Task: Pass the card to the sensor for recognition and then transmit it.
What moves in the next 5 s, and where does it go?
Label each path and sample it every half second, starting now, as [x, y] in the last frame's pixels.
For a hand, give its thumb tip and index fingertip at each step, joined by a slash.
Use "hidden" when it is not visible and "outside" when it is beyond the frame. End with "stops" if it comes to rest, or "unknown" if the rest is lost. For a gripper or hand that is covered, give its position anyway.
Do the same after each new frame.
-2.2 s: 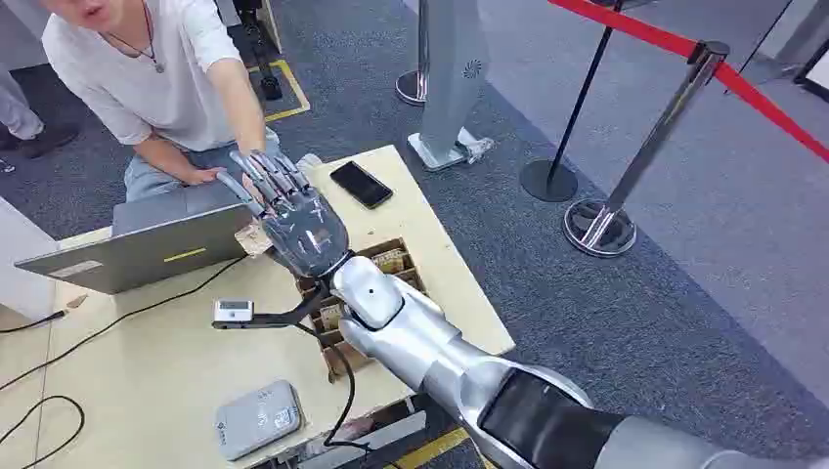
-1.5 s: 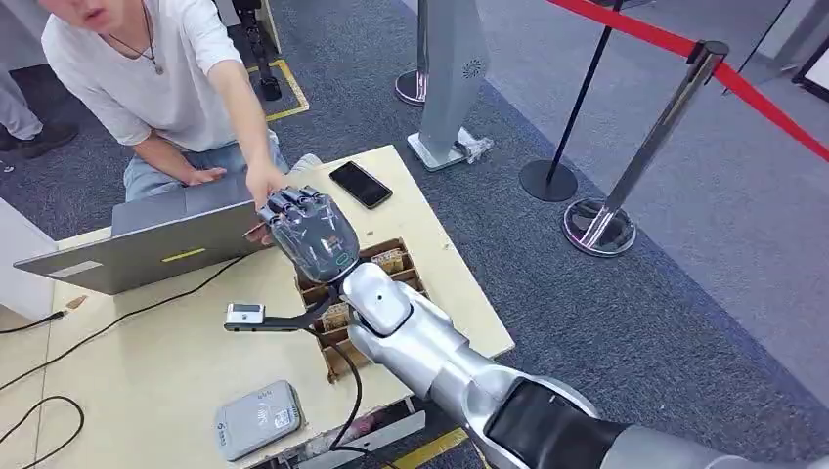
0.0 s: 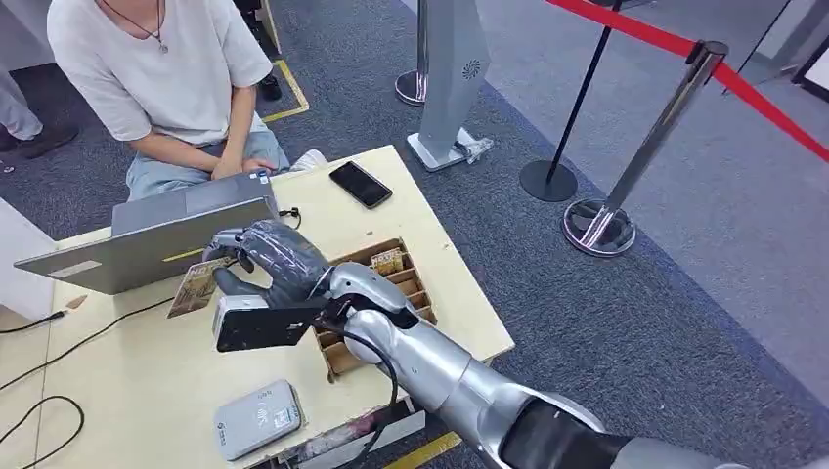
tan printed card: [197, 288] [209, 330] [221, 373] [232, 406] [239, 403] [245, 404] [248, 403] [243, 396] [238, 389] [219, 374] [192, 351]
five-fingered robot hand: [216, 273]/[206, 258] [224, 318]/[211, 304] [232, 363]/[216, 350] [239, 399]/[222, 386] [244, 397]/[227, 380] [250, 397]/[230, 381] [253, 398]/[234, 383] [248, 391]/[228, 377] [243, 385]/[223, 371] [223, 367]/[206, 354] [196, 335]/[182, 329]
human hand on the left: [268, 163]/[269, 172] [263, 165]/[262, 173] [259, 166]/[256, 174] [255, 167]/[250, 175] stops
human hand on the right: [214, 178]/[225, 185] [215, 178]/[226, 186] [216, 178]/[226, 186] [216, 179]/[227, 187] [216, 179]/[227, 187] [216, 179]/[227, 187] [213, 173]/[223, 183] [205, 159]/[212, 173] [198, 145]/[202, 164] [200, 121]/[191, 151] [208, 118]/[184, 163]

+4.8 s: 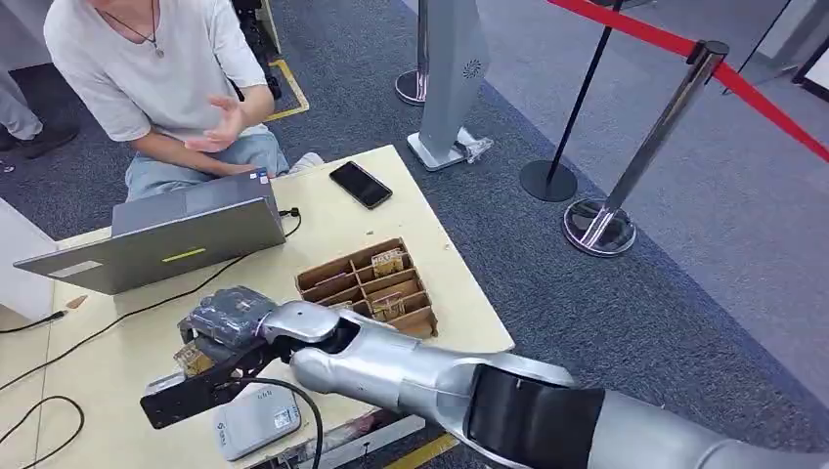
tan printed card: [196, 359] [187, 338] [224, 128] [223, 82] [210, 89] [199, 93] [202, 148] hidden hidden hidden hidden
five-fingered robot hand: [198, 346]/[184, 336] [193, 317]/[180, 319] [237, 104]/[225, 92] [234, 60]/[222, 46] [214, 93]/[199, 51] [181, 142]/[163, 38] [142, 174]/[132, 51] [158, 230]/[147, 116] [220, 277]/[201, 181] [276, 312]/[248, 234] [275, 311]/[246, 252]
human hand on the left: [255, 167]/[250, 175] [254, 167]/[247, 175] outside outside outside outside [214, 158]/[211, 172] [213, 175]/[214, 187] [218, 175]/[214, 191] [223, 170]/[214, 188] [224, 165]/[220, 175]
human hand on the right: [210, 98]/[185, 141] [205, 146]/[183, 196] [233, 145]/[244, 180] [224, 111]/[208, 133] [210, 99]/[189, 114] [198, 89]/[183, 104] outside [256, 166]/[266, 178] stops

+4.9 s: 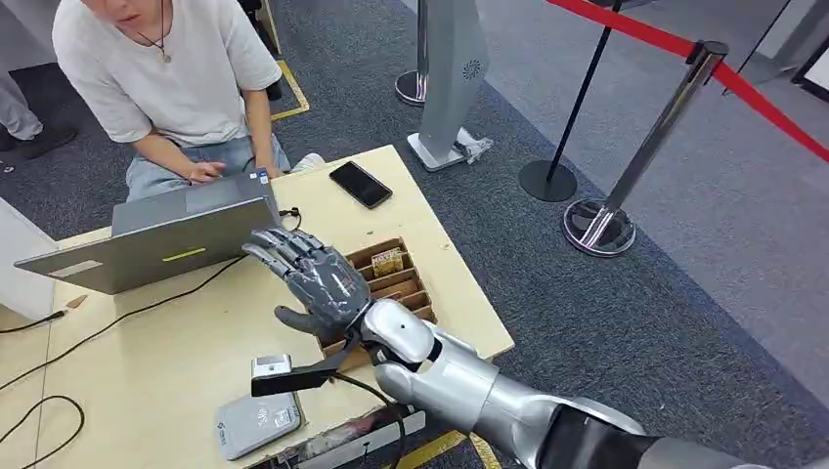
five-fingered robot hand: [275, 311]/[242, 246] [278, 309]/[260, 276] [289, 314]/[267, 276] [298, 315]/[276, 280] [306, 307]/[291, 275] [317, 307]/[301, 272] [324, 309]/[311, 272] [327, 304]/[316, 269] [331, 298]/[318, 265] [335, 292]/[323, 262] [341, 286]/[331, 266]

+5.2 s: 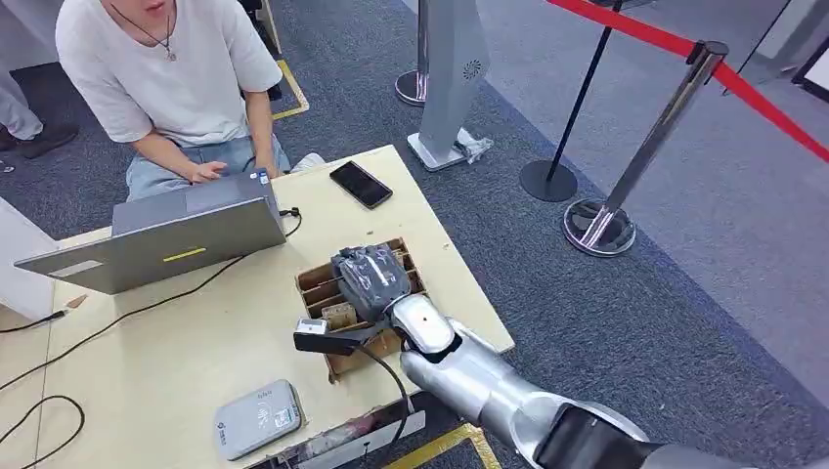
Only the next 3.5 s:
tan printed card: hidden hidden [315, 150] [289, 166] [246, 182] [212, 162] [230, 139] [248, 153]
yellow printed card: [387, 263] [348, 251] [310, 238] [272, 202] [245, 191] [217, 167] [231, 141] [248, 154]
five-fingered robot hand: [343, 284]/[335, 269] [328, 255]/[319, 243] [313, 227]/[302, 217] [286, 184]/[274, 173] [259, 176]/[238, 140] [233, 196]/[213, 118] [214, 204]/[221, 179] [234, 226]/[249, 251]
human hand on the right: [255, 171]/[266, 183] [279, 159]/[271, 173] [304, 146]/[277, 163] [289, 154]/[271, 180] [241, 172]/[221, 193] [209, 155]/[175, 157] [232, 134]/[205, 129] [253, 150]/[236, 150]

